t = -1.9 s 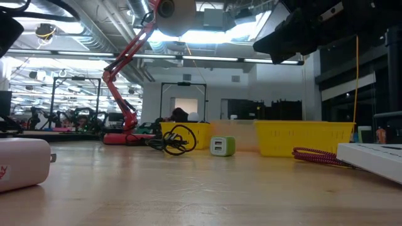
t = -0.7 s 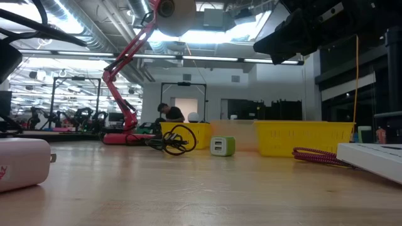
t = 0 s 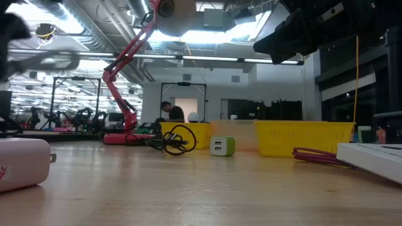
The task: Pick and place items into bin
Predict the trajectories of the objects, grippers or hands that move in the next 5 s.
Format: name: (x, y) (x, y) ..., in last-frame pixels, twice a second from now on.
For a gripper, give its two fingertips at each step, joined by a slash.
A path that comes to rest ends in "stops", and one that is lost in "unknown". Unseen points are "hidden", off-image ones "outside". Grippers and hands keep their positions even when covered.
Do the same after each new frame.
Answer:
white coiled cable: (36, 63) (66, 15) (96, 20) (128, 23) (144, 23) (152, 25) (154, 52) (180, 74) (188, 91) (188, 105) (185, 110)
robot's left gripper: (7, 78)/(5, 77) (80, 10)/(79, 9) (108, 27)/(106, 26) (141, 36)/(139, 35) (150, 23)/(149, 22) (161, 31)/(160, 31) (166, 43)/(166, 42) (194, 70)/(195, 69) (192, 96)/(193, 96) (188, 108)/(189, 108) (187, 112)/(189, 112)

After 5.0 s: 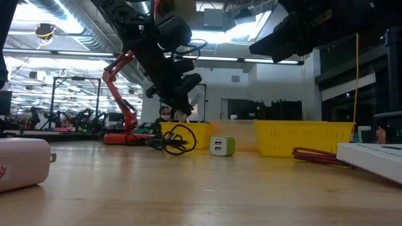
white coiled cable: (185, 110) (186, 123) hidden hidden hidden hidden hidden hidden hidden hidden hidden
robot's left gripper: (187, 112)/(189, 112) (187, 111)/(190, 111) (197, 91)/(199, 91) (214, 66)/(214, 66) (211, 40)/(211, 40) (165, 31)/(165, 31) (138, 36)/(138, 36) (138, 38)/(138, 37) (139, 35)/(139, 35) (136, 35)/(136, 35) (133, 32)/(132, 32)
robot's right gripper: (247, 57)/(247, 57) (247, 57)/(247, 57) (248, 58)/(248, 59) (251, 66)/(251, 66) (255, 62)/(255, 62) (255, 61)/(255, 61) (253, 59)/(253, 59) (241, 38)/(240, 40) (223, 55)/(221, 61) (218, 94)/(209, 92) (229, 129)/(215, 123)

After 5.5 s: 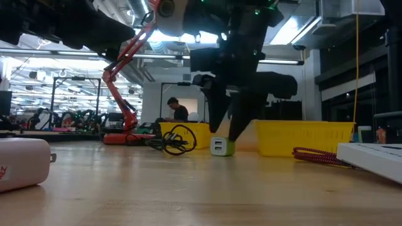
green and white USB charger: (222, 146) (229, 146) (231, 146) (230, 140) (226, 104) (226, 50) (238, 37) (264, 33) (270, 41) (277, 53) (288, 81)
robot's left gripper: (132, 33)/(132, 33) (132, 35)/(132, 35) (132, 36)/(132, 36) (132, 36)/(132, 36) (132, 36)/(132, 36) (132, 36)/(132, 36) (132, 36)/(132, 36) (134, 38)/(134, 38) (138, 42)/(138, 41) stops
robot's right gripper: (228, 145)/(212, 138) (232, 163)/(216, 155) (231, 162)/(218, 156) (229, 160)/(221, 155) (214, 107)/(208, 104) (212, 54)/(209, 55) (227, 35)/(225, 39) (255, 29)/(252, 34) (265, 29)/(262, 34) (265, 57)/(265, 61) (275, 81)/(276, 84)

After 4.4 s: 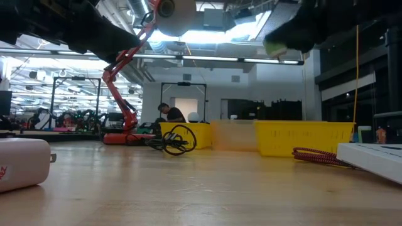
green and white USB charger: (275, 46) (286, 77) (293, 95) (291, 107) (290, 132) hidden hidden hidden hidden hidden hidden
robot's left gripper: (138, 42)/(138, 42) (139, 42)/(139, 42) (140, 43)/(139, 43) (140, 43)/(139, 43) (140, 43)/(140, 43) (140, 43)/(140, 43) (140, 43)/(140, 43) (138, 41)/(138, 41) (135, 33)/(135, 33) stops
robot's right gripper: (264, 47)/(263, 51) (273, 78)/(274, 81) (278, 99)/(279, 101) (278, 113)/(278, 113) (280, 136)/(280, 133) (279, 137)/(279, 134) (269, 119)/(269, 118) (270, 77)/(269, 77) (286, 68)/(286, 68) (300, 78)/(300, 78) (371, 74)/(371, 74)

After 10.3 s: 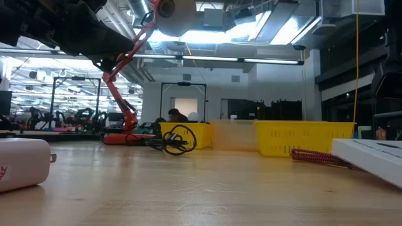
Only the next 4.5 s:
flat white product box: (384, 159) (384, 156) (381, 126) (367, 80) (334, 60) (282, 58) (266, 58) (252, 63) (263, 76) (273, 79)
robot's left gripper: (132, 46)/(132, 45) (132, 46)/(132, 45) (134, 47)/(133, 46) (134, 47)/(133, 47) (134, 47)/(134, 46) (134, 47)/(133, 46) (134, 47)/(134, 47) (143, 49)/(143, 49) (146, 45)/(146, 45) (152, 49)/(152, 49)
robot's right gripper: outside outside outside outside (344, 64)/(342, 65) (308, 60)/(308, 61) (292, 39)/(292, 39) (274, 60)/(274, 60) (280, 71)/(280, 72) (291, 69)/(291, 70)

